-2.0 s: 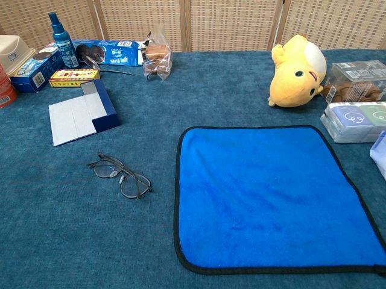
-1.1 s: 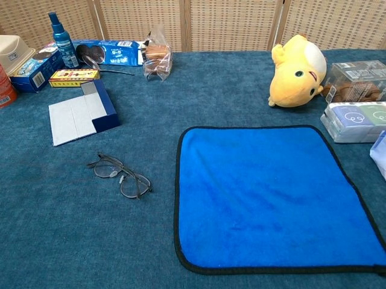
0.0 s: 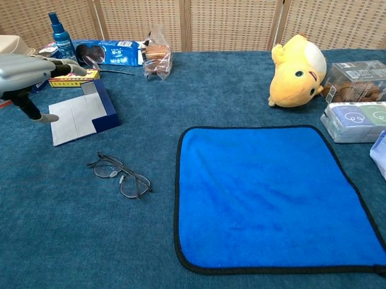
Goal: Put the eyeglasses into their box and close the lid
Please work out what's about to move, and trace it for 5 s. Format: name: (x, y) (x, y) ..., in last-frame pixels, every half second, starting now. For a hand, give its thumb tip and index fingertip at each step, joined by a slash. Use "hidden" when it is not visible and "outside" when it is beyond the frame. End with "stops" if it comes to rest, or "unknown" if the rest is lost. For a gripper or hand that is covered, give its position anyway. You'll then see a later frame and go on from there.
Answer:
thin-framed eyeglasses: (121, 176) (121, 176) (121, 176) (124, 174) (127, 173) (127, 173) (127, 173) (127, 173) (129, 172) (132, 165) (121, 153)
dark blue glasses box: (86, 113) (86, 113) (85, 125) (104, 132) (114, 134) stops
five-fingered robot hand: (57, 118)/(86, 73) (92, 114)/(116, 73) (116, 122)/(144, 84) (136, 122)/(165, 81) (130, 124)/(160, 84) (108, 148)/(141, 117) (104, 179)/(135, 156) (117, 178)/(143, 158) (132, 174)/(148, 162) (133, 168)/(134, 164) (120, 154)/(120, 149)

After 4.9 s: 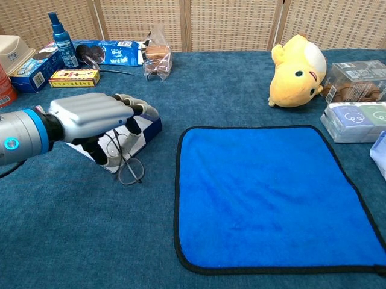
thin-framed eyeglasses: (124, 157) (108, 135) (114, 132) (117, 131) (117, 131) (117, 131) (117, 131) (115, 132) stops
five-fingered robot hand: (123, 159)/(124, 153) (107, 136)/(107, 131) (112, 132)/(119, 125) (114, 130)/(128, 117) (107, 127)/(129, 95) (102, 122)/(129, 79) (110, 112)/(133, 68) (118, 120)/(140, 78) (115, 117)/(136, 72) (101, 125)/(125, 78) (105, 134)/(131, 90)

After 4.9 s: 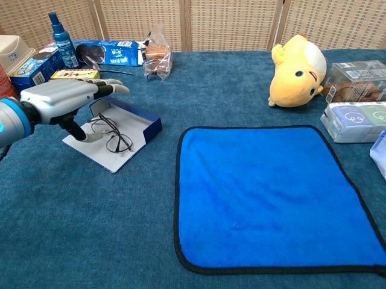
thin-framed eyeglasses: (112, 133) (118, 128) (125, 122) (126, 121) (126, 121) (123, 124) (109, 137) (93, 156) (82, 172) (74, 189) (72, 202)
dark blue glasses box: (114, 134) (114, 134) (114, 134) (114, 134) (114, 134) (110, 137) (96, 153) (81, 174) (70, 193) (62, 214) (62, 227)
five-fingered robot hand: (102, 136)/(128, 92) (117, 124)/(140, 82) (124, 116)/(145, 75) (118, 123)/(142, 84) (114, 131)/(140, 93) (113, 139)/(138, 106) (99, 152)/(125, 121) (78, 171)/(108, 136) (60, 188)/(94, 149) (45, 209)/(84, 162) (47, 221)/(87, 168)

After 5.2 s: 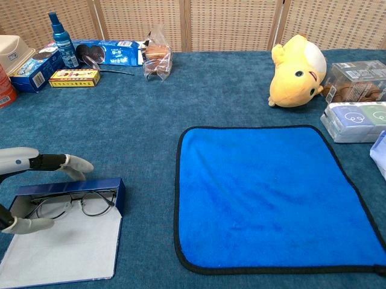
thin-framed eyeglasses: (74, 204) (81, 215) (59, 230) (46, 238) stops
dark blue glasses box: (63, 230) (64, 240) (43, 257) (31, 265) stops
five-fingered robot hand: (53, 223)/(93, 169) (72, 239)/(114, 181) (43, 259)/(92, 194) (16, 263)/(67, 194) (0, 246)/(42, 175) (0, 220)/(7, 149) outside outside outside (0, 288)/(2, 263) (0, 288)/(12, 266)

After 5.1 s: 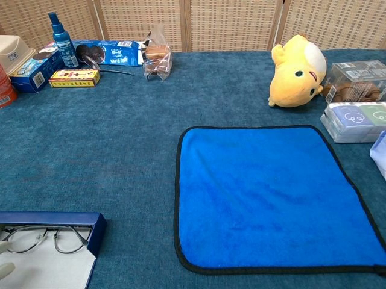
thin-framed eyeglasses: (46, 238) (46, 238) (60, 226) (64, 223) (65, 222) (72, 212) (77, 201) hidden hidden hidden hidden
dark blue glasses box: (31, 266) (32, 264) (48, 247) (54, 239) (57, 232) (60, 225) (69, 204) (72, 198) stops
five-fingered robot hand: (0, 288)/(14, 266) (0, 288)/(27, 260) (0, 288)/(28, 234) (4, 287)/(27, 236) (6, 271)/(4, 261) (2, 261)/(3, 249) (16, 225)/(14, 216) (28, 191)/(44, 143) (38, 176)/(55, 128) (39, 158)/(53, 109) (24, 188)/(51, 142)

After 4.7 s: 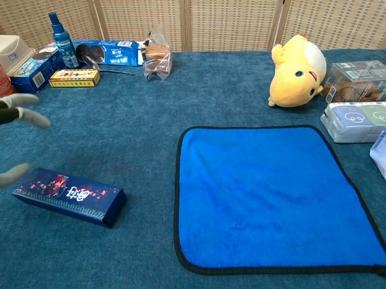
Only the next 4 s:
dark blue glasses box: (70, 197) (70, 197) (70, 197) (70, 185) (82, 157) (98, 135) (103, 140) stops
five-fingered robot hand: (28, 166)/(49, 125) (20, 206)/(53, 157) (54, 213)/(85, 171) (63, 197)/(83, 165) (77, 168)/(92, 140) (94, 143)/(109, 108) (64, 143)/(80, 87) outside outside

